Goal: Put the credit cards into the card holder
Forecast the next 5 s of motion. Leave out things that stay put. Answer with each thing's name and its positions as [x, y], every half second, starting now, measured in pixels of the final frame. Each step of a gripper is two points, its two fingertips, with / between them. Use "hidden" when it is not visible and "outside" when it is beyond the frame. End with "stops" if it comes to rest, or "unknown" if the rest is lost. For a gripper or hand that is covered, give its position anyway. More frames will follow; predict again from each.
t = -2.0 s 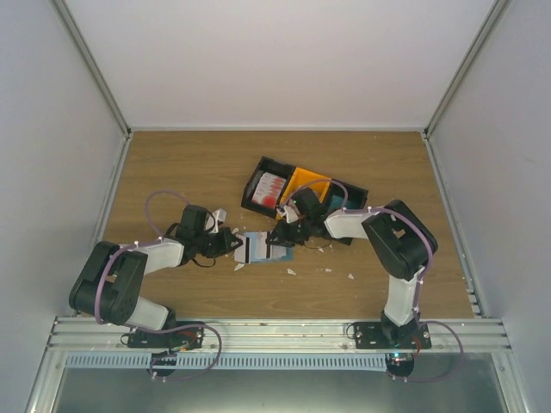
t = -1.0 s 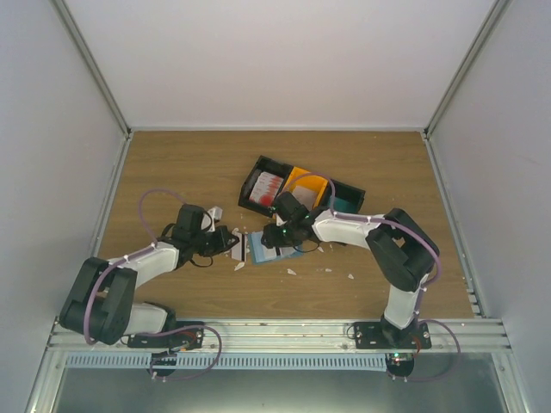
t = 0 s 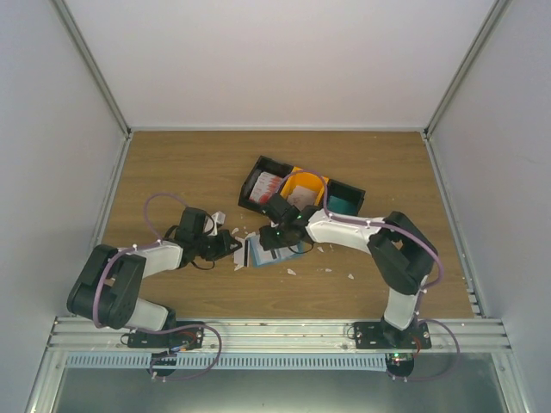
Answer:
white card with black stripe: [240, 252] [246, 244] [257, 245] [265, 244] [267, 244] [269, 245] [270, 244] [273, 243] stops
robot's left gripper: [240, 245]/[241, 245] [245, 238]/[245, 238] [256, 239]/[256, 239] [261, 237]/[261, 237] [263, 236]/[264, 236] [265, 239]/[266, 239] [268, 238]/[269, 238] stops
robot's right gripper: [261, 242]/[277, 239] [297, 238]/[308, 237] [307, 226]/[320, 225] [292, 235]/[304, 234] [296, 248]/[301, 247] stops

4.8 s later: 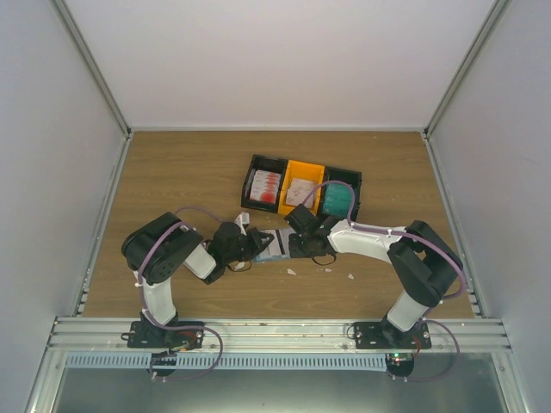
white card with black stripe: [275, 243] [276, 243] [278, 242] [279, 242] [280, 242] [280, 241] [283, 240] [287, 240] [288, 241] [290, 242] hidden
robot's left gripper: [272, 237]/[273, 237] [272, 239]/[273, 238] [279, 236]/[279, 236] [279, 242]/[285, 239] [272, 243]/[283, 239] [271, 244]/[275, 242] [273, 242]/[276, 241] [279, 242]/[281, 241] [282, 246]/[286, 245] [258, 235]/[270, 233] [251, 248]/[260, 246]
robot's right gripper: [298, 250]/[299, 250] [298, 250]/[298, 250] [300, 249]/[301, 249] [300, 248]/[301, 248] [301, 248]/[302, 248] [297, 244]/[307, 244] [299, 245]/[311, 245] [296, 245]/[308, 245] [298, 242]/[310, 242] [284, 232]/[296, 230] [277, 246]/[283, 245]

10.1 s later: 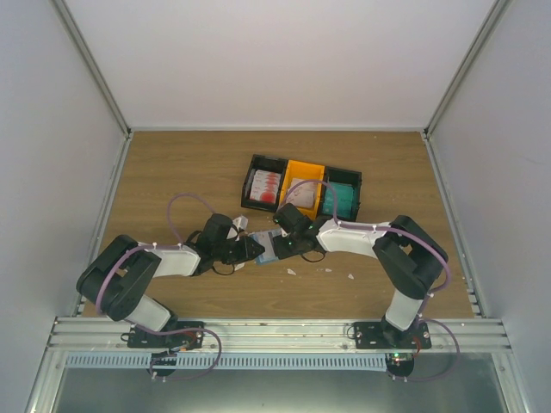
white card with black stripe: [269, 245] [270, 244] [275, 239] [289, 237] [295, 237] stops
robot's left gripper: [259, 251]/[264, 249] [261, 250]/[265, 248] [268, 246]/[274, 245] [277, 238]/[285, 236] [294, 231]/[303, 229] [282, 220]/[296, 219] [250, 218]/[269, 216] [258, 218]/[268, 216] [259, 212]/[268, 209] [264, 201]/[273, 198] [269, 196]/[279, 193]
robot's right gripper: [280, 249]/[280, 249] [280, 249]/[280, 249] [280, 244]/[285, 243] [303, 225]/[312, 225] [318, 231]/[333, 233] [325, 192]/[350, 195] [345, 178]/[370, 174] [338, 189]/[348, 183] [329, 205]/[342, 194] [327, 204]/[340, 191] [326, 208]/[338, 196]

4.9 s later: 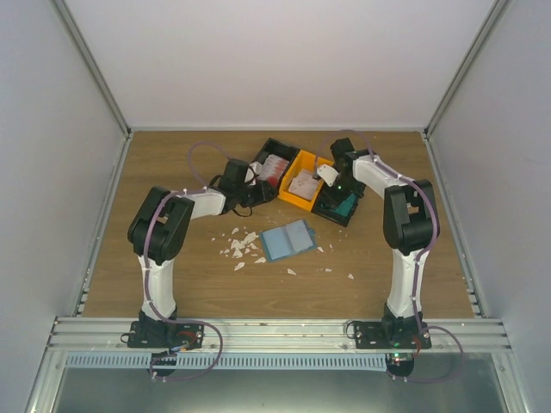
robot's left gripper: [269, 196]/[279, 193] [269, 198]/[278, 195] [280, 205]/[288, 202] [287, 208]/[295, 206] stops
robot's right gripper: [325, 207]/[338, 195] [324, 210]/[337, 198] [318, 212]/[328, 204] [316, 212]/[324, 205] [314, 210]/[322, 202] [312, 215]/[321, 206] [322, 213]/[331, 205] [319, 215]/[331, 205] [315, 214]/[323, 208] [312, 211]/[318, 205] [318, 212]/[327, 205]

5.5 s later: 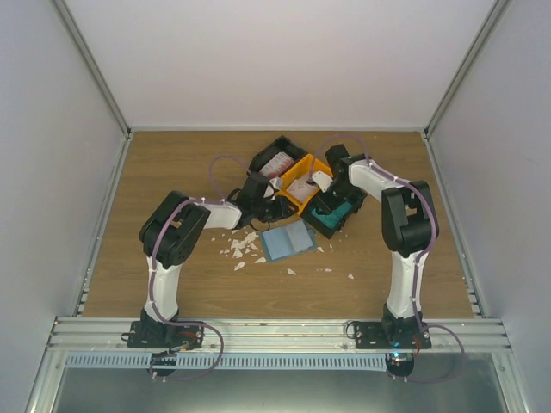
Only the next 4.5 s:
robot's right gripper: [318, 213]/[327, 206] [314, 212]/[322, 206] [305, 216]/[311, 209] [306, 216]/[314, 207] [322, 208]/[334, 198] [319, 214]/[330, 205] [316, 212]/[325, 205] [314, 211]/[319, 206] [310, 216]/[315, 211] [309, 211]/[316, 204]

